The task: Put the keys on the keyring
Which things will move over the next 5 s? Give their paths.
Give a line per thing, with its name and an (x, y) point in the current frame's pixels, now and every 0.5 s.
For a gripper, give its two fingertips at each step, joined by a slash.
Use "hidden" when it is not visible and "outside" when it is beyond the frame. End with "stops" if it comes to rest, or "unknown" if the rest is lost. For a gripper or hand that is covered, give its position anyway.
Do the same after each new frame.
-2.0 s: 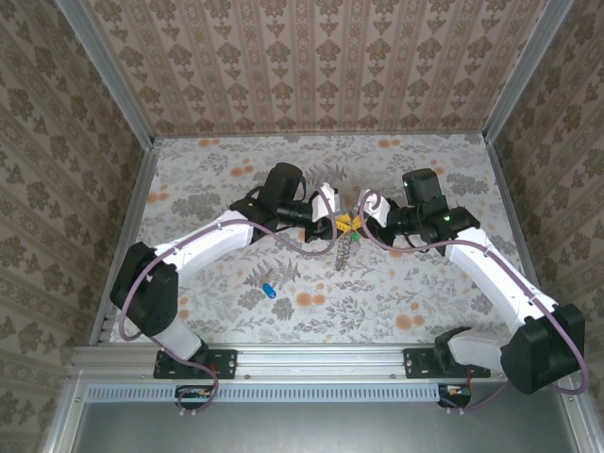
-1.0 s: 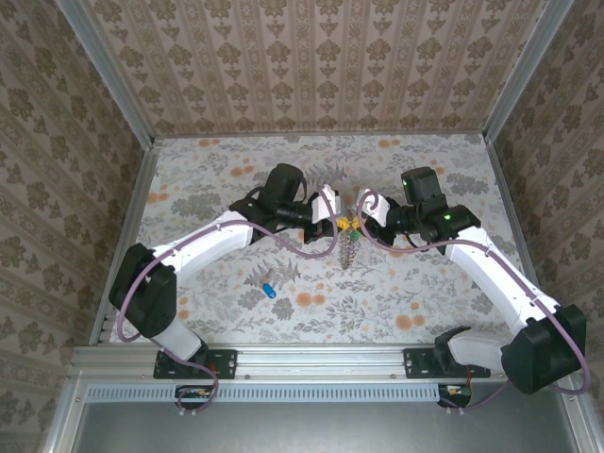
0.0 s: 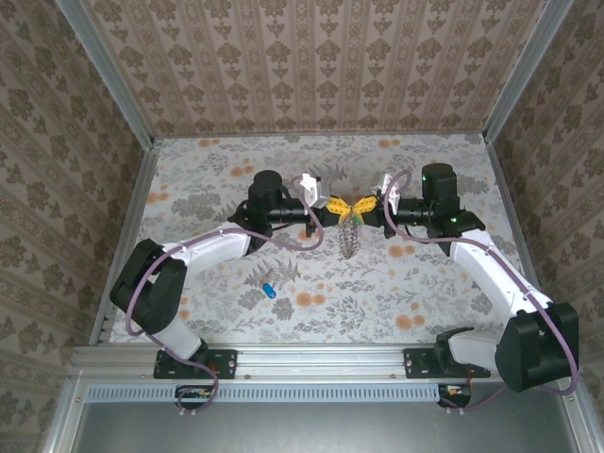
large metal keyring disc: (349, 234) (344, 239) (338, 244) (338, 253) (340, 262) (342, 271) (346, 270) (350, 269) (355, 259) (354, 231) (349, 202)
key with green tag: (355, 219) (350, 228) (345, 236) (346, 249) (348, 262) (351, 276) (353, 276) (355, 276) (359, 268) (359, 241) (354, 214)
key with lilac tag: hidden hidden hidden hidden hidden (377, 286) (380, 285) (382, 284) hidden hidden (367, 226)
robot's left gripper: (350, 211)/(350, 212) (345, 223)/(345, 223) (338, 227)/(338, 227) (347, 246)/(347, 246) (368, 260)/(368, 264) (352, 250)/(355, 258) (319, 248)/(328, 252) (317, 261)/(325, 263) (319, 259)/(327, 261) (281, 229)/(309, 227) (298, 215)/(317, 206)
robot's right gripper: (353, 210)/(353, 210) (357, 218)/(359, 214) (374, 214)/(383, 207) (375, 217)/(386, 216) (386, 235)/(396, 238) (379, 253)/(389, 256) (366, 271)/(376, 273) (362, 270)/(369, 271) (361, 263)/(365, 264) (366, 230)/(368, 231) (360, 206)/(361, 207)

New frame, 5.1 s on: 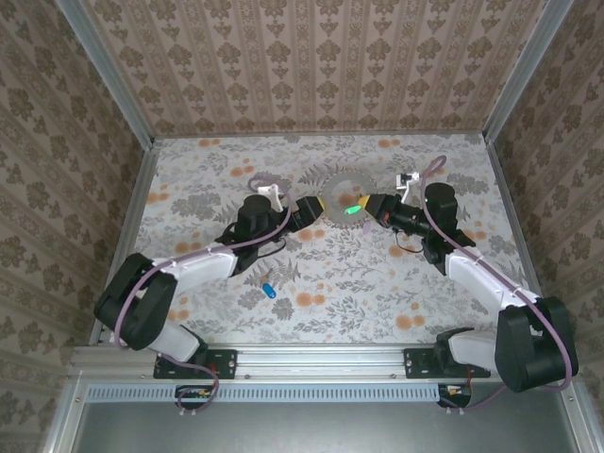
large metal keyring disc: (348, 197) (345, 194) (336, 186) (320, 169) (324, 170) stops
key with green tag: (353, 210) (349, 207) (361, 207) (342, 199) (338, 209) (336, 211) (338, 207) stops
key with red tag: hidden (363, 217) (371, 186) (345, 195) (349, 201) stops
key with lilac tag: (367, 226) (362, 222) (361, 212) (343, 206) (343, 207) hidden hidden hidden hidden hidden hidden
robot's left gripper: (304, 212)/(322, 204) (325, 196)/(331, 192) (318, 184)/(319, 183) (301, 163)/(302, 162) (307, 164)/(307, 164) stops
robot's right gripper: (359, 202)/(360, 203) (357, 198)/(357, 200) (364, 197)/(371, 202) (383, 199)/(393, 198) (348, 220)/(353, 213) (328, 223)/(333, 215) (333, 220)/(338, 212) (334, 214)/(340, 206) (336, 213)/(342, 207) (334, 223)/(339, 216) (334, 210)/(340, 204)

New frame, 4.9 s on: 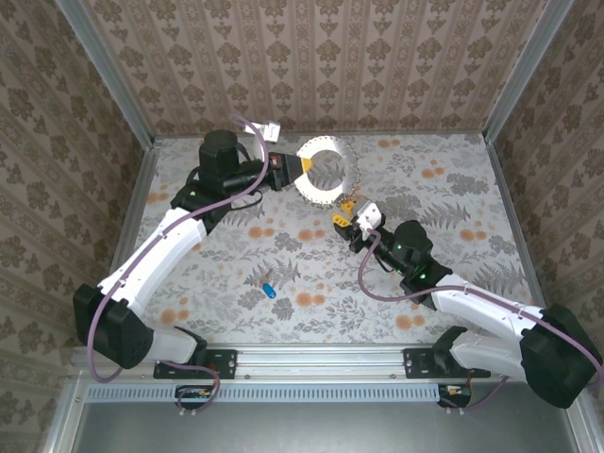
robot's right gripper: (333, 213)/(339, 206) (336, 207)/(339, 203) (339, 209)/(343, 205) (342, 213)/(348, 207) (337, 214)/(342, 209) (334, 209)/(341, 202) (335, 210)/(340, 204) (336, 208)/(339, 204) (336, 207)/(339, 204) (341, 204)/(344, 200) (341, 202)/(344, 199)

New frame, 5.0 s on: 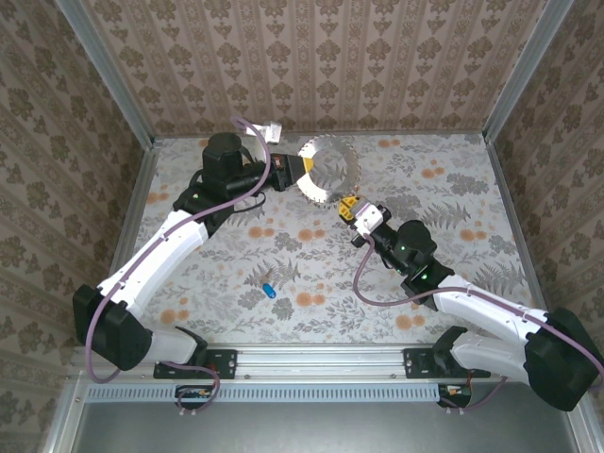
large metal keyring disc: (328, 170) (324, 170) (318, 176) (319, 189) (320, 207) (309, 239) (303, 263) (316, 258) (325, 254) stops
robot's left gripper: (309, 162)/(310, 162) (308, 162)/(309, 162) (297, 175)/(298, 174) (297, 187)/(301, 183) (293, 212)/(306, 201) (264, 222)/(283, 215) (268, 213)/(284, 217) (293, 223)/(299, 234) (313, 234)/(315, 244) stops
robot's right gripper: (341, 202)/(344, 199) (341, 200)/(342, 199) (342, 202)/(343, 201) (341, 196)/(342, 196) (344, 194)/(344, 193) (331, 218)/(331, 217) (320, 248)/(320, 248) (323, 238)/(323, 237) stops

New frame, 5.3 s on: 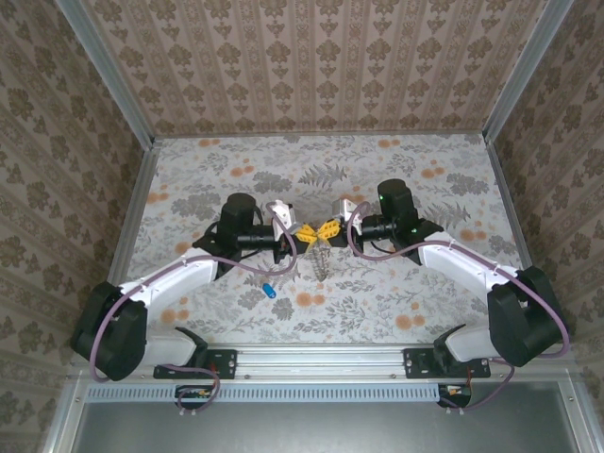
large metal keyring disc: (320, 255) (317, 255) (319, 252) (305, 236) (282, 214) (274, 207) (275, 207) (288, 217) (297, 224) stops
key with green tag: hidden hidden (309, 235) hidden hidden hidden hidden (284, 211) (286, 214) stops
key with blue tag: (268, 286) (268, 286) (268, 286) (268, 286) (268, 286) hidden (305, 289) (336, 274) (348, 269) stops
robot's left gripper: (315, 236)/(316, 240) (316, 238)/(316, 238) (315, 236)/(315, 236) (293, 208)/(293, 208) (273, 189)/(273, 189) (266, 186)/(266, 186) (266, 188)/(266, 188) (282, 198)/(282, 198) (288, 203)/(288, 203) stops
robot's right gripper: (318, 235)/(318, 235) (318, 236)/(318, 235) (321, 239)/(322, 230) (322, 253)/(322, 244) (278, 301)/(277, 291) (259, 292)/(259, 281) (286, 285)/(287, 281) (342, 261)/(342, 260) (351, 257)/(351, 256) (344, 258)/(348, 256) (344, 264)/(354, 261)

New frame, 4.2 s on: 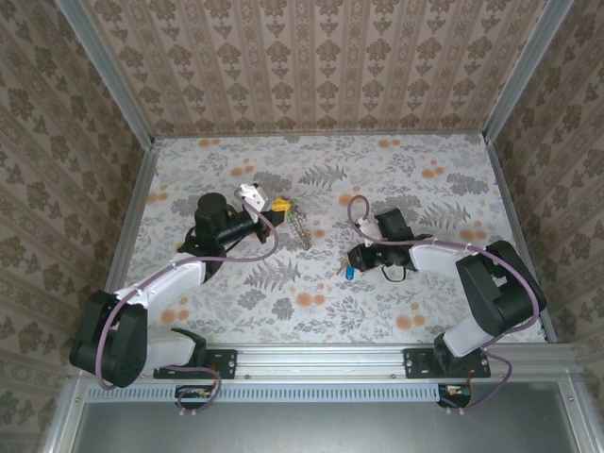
large metal keyring disc: (298, 226) (297, 226) (296, 226) (295, 226) (295, 226) (294, 226) (294, 226) (295, 226) (297, 227) (308, 237) (331, 256)
key with blue tag: (347, 270) (347, 272) (347, 274) (344, 273) (349, 266) (351, 265) (351, 265) (351, 265) (352, 262) (354, 251) (358, 237)
robot's left gripper: (289, 205)/(289, 205) (288, 206)/(288, 206) (288, 205)/(288, 205) (287, 205)/(287, 205) (287, 205)/(287, 205) (287, 205)/(287, 205) (287, 205)/(287, 205) (288, 205)/(288, 205) (288, 206)/(288, 206) (299, 215)/(299, 215) (327, 236)/(327, 236)
robot's right gripper: (348, 259)/(350, 258) (346, 260)/(353, 258) (340, 265)/(350, 260) (345, 266)/(351, 263) (353, 254)/(355, 254) (352, 254)/(358, 253) (352, 254)/(356, 253) (354, 255)/(355, 255) (353, 254)/(354, 254) (356, 236)/(356, 236) (362, 228)/(362, 227)

